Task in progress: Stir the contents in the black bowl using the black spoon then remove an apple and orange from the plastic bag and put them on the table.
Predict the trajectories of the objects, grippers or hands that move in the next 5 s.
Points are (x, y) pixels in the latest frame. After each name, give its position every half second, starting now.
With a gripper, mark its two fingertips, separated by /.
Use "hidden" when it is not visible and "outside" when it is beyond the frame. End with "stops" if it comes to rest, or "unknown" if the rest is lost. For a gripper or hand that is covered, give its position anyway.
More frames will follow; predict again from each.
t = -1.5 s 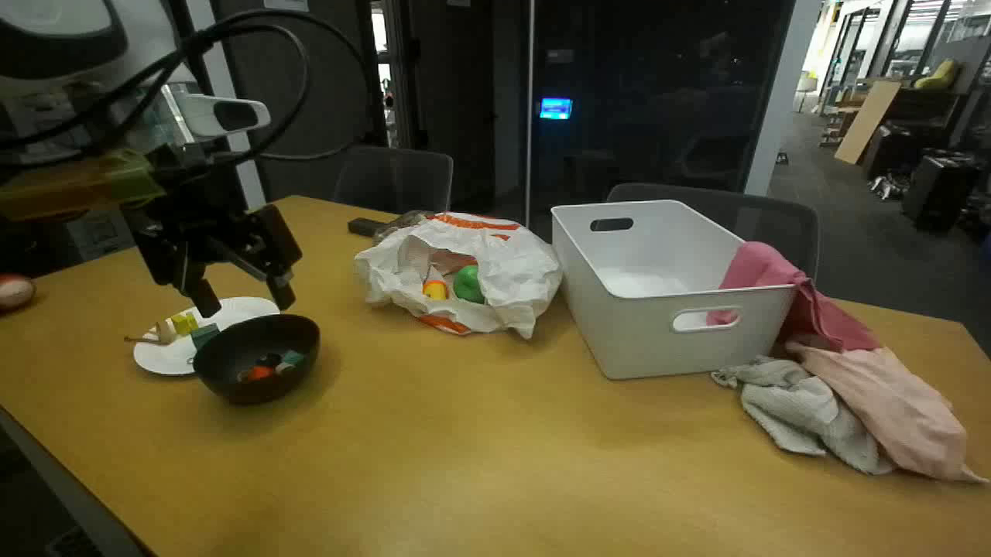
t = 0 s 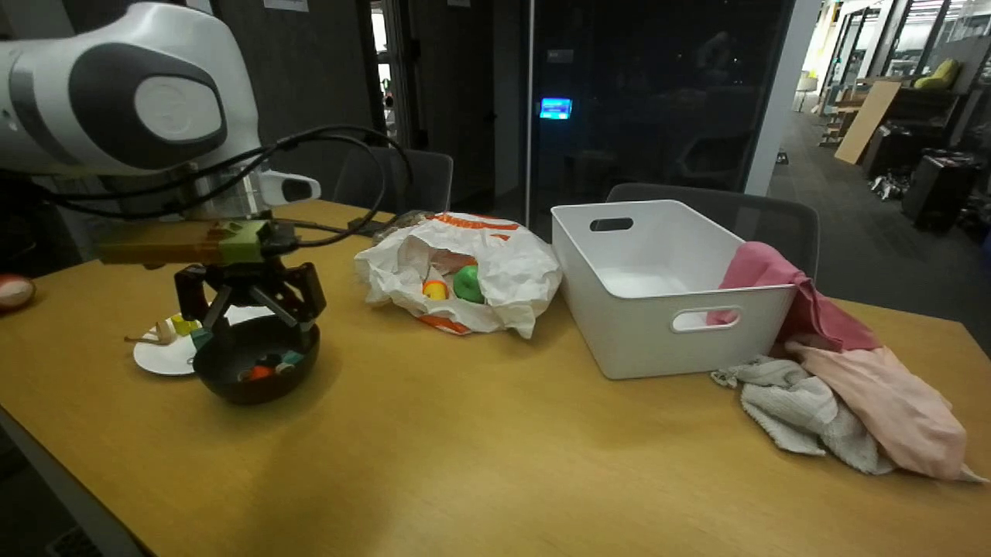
black spoon: (269, 365) (269, 365) (269, 365) (269, 365) (269, 365) (277, 369) (285, 364) (272, 364) (276, 347) (297, 339) (287, 355)
gripper: (305, 347)/(233, 350) (310, 355)/(240, 363) (308, 367)/(237, 377) (312, 364)/(242, 378) (297, 376)/(261, 385) (300, 379)/(285, 385) (310, 354)/(298, 364) (290, 346)/(281, 357) (292, 307)/(286, 318) (332, 297)/(328, 309) (309, 337)/(299, 349)

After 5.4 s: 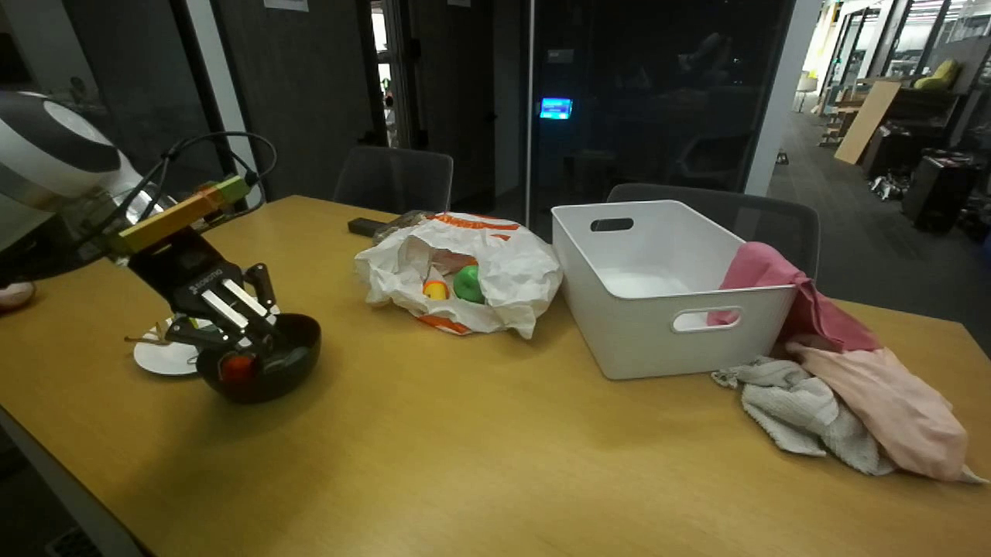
black spoon: (265, 362) (282, 358) (299, 354) (289, 364) (285, 353) (309, 344) (301, 357) (286, 362) (304, 340) (312, 338) (307, 354)
red toy strawberry: (237, 368) (254, 363) (271, 359) (280, 359) (283, 357) (283, 358) (285, 359) (296, 362) (293, 359) (293, 359) (282, 362)
teal block: hidden hidden hidden hidden hidden hidden hidden (260, 371) (298, 339) (301, 334) hidden
gripper: (282, 342)/(272, 352) (309, 321)/(303, 331) (338, 322)/(333, 333) (305, 352)/(300, 358) (301, 333)/(297, 340) (343, 318)/(341, 324) (336, 342)/(333, 348) (298, 356)/(294, 362) (320, 315)/(317, 321) (347, 300)/(345, 307) (332, 344)/(327, 351)

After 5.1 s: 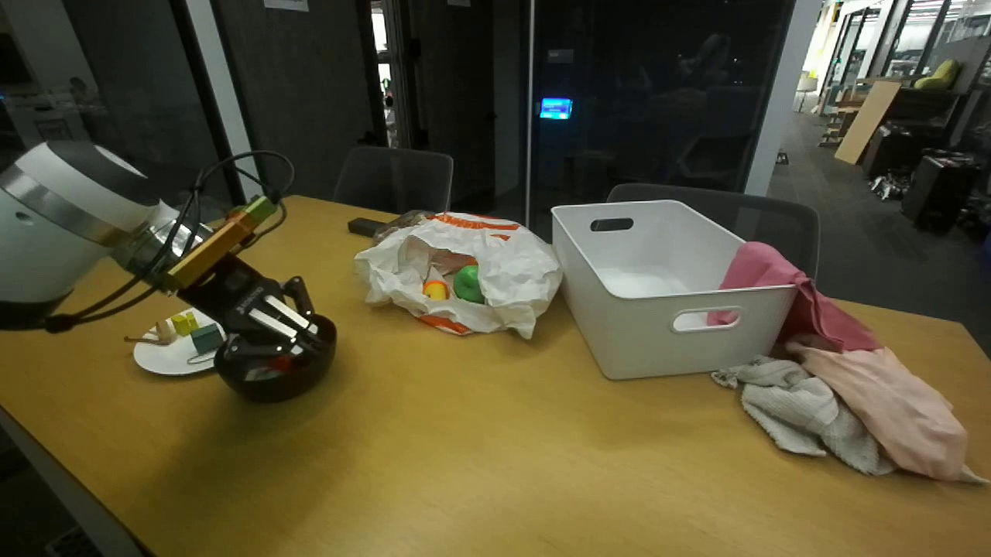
gripper: (326, 350)/(321, 357) (318, 345)/(295, 368) (311, 270)/(263, 315) (296, 256)/(241, 298) (303, 272)/(250, 305) (353, 239)/(308, 259) (415, 241)/(375, 252) (443, 253)/(407, 258) (444, 263)/(408, 268) (473, 277)/(440, 278) (488, 286)/(456, 281)

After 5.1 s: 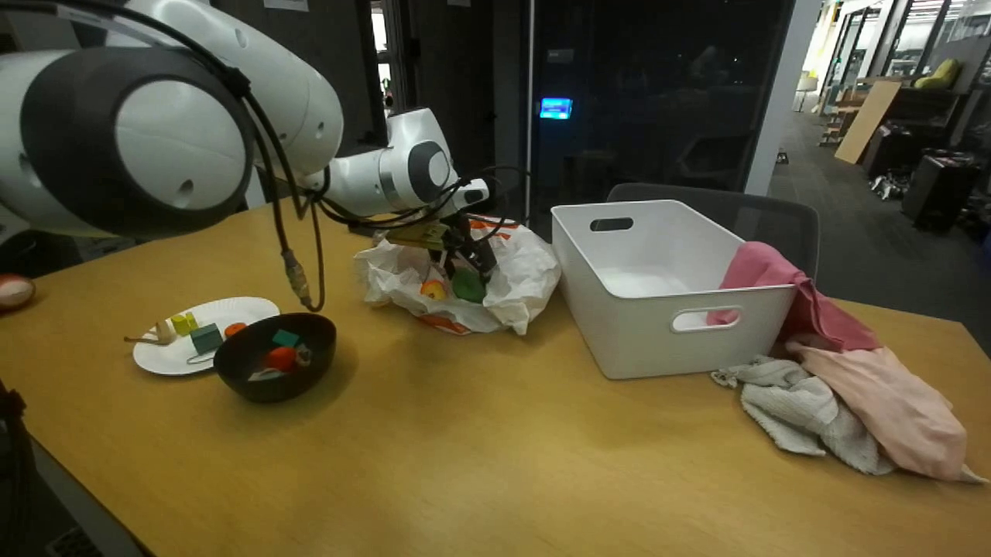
green apple: (471, 283) (465, 280) (437, 266) (387, 254) (350, 265) (323, 284) (322, 300) stops
gripper: (489, 287)/(457, 282) (486, 284)/(458, 279) (456, 269)/(426, 266) (410, 251)/(372, 251) (372, 268)/(329, 270) (347, 286)/(304, 289) (349, 301)/(302, 304) (346, 282)/(298, 283) (398, 240)/(353, 243) (459, 265)/(418, 267) (472, 272)/(436, 270)

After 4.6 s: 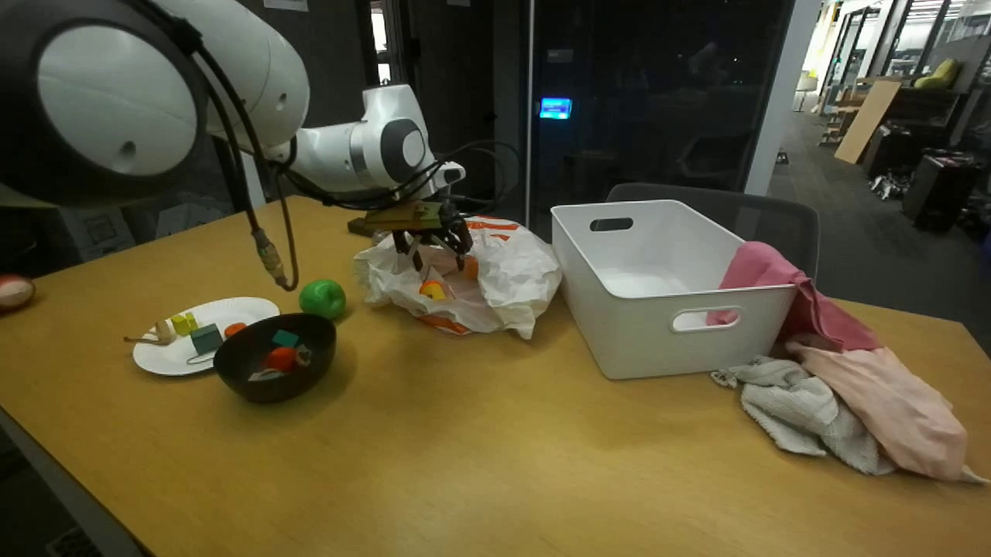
orange: (480, 269) (481, 268) (483, 268) (482, 266) (482, 264) (454, 256) (417, 247) (379, 237) (343, 247) (320, 270) (316, 286)
gripper: (463, 271)/(424, 272) (476, 270)/(441, 267) (499, 269)/(467, 264) (501, 271)/(474, 265) (502, 270)/(476, 265) (477, 257)/(449, 257) (438, 257)/(406, 259) (403, 238)/(366, 242) (368, 246)/(330, 252) (334, 273)/(295, 277) (340, 287)/(298, 289)

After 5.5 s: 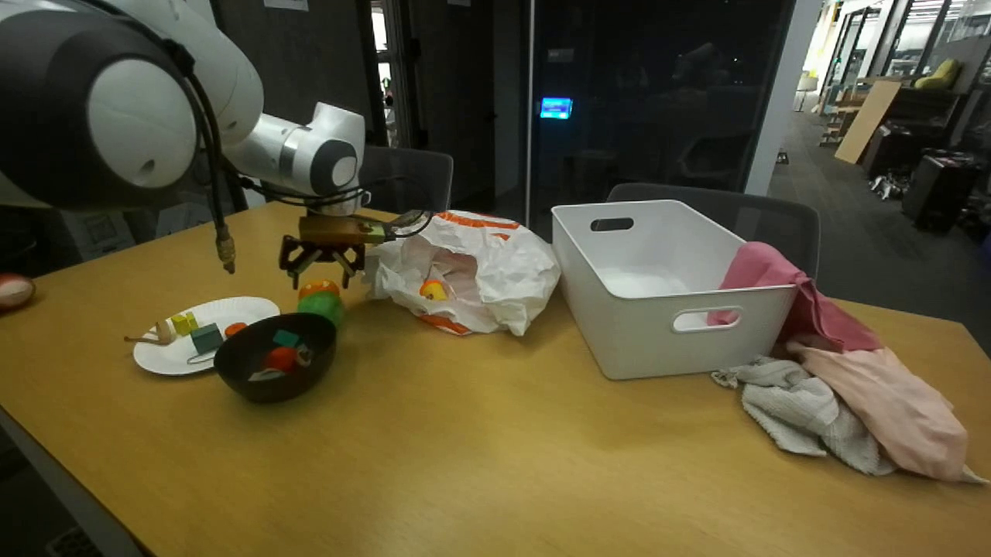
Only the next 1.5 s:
gripper: (345, 289)/(300, 290) (354, 255)/(307, 260) (379, 227)/(335, 242) (387, 230)/(342, 249)

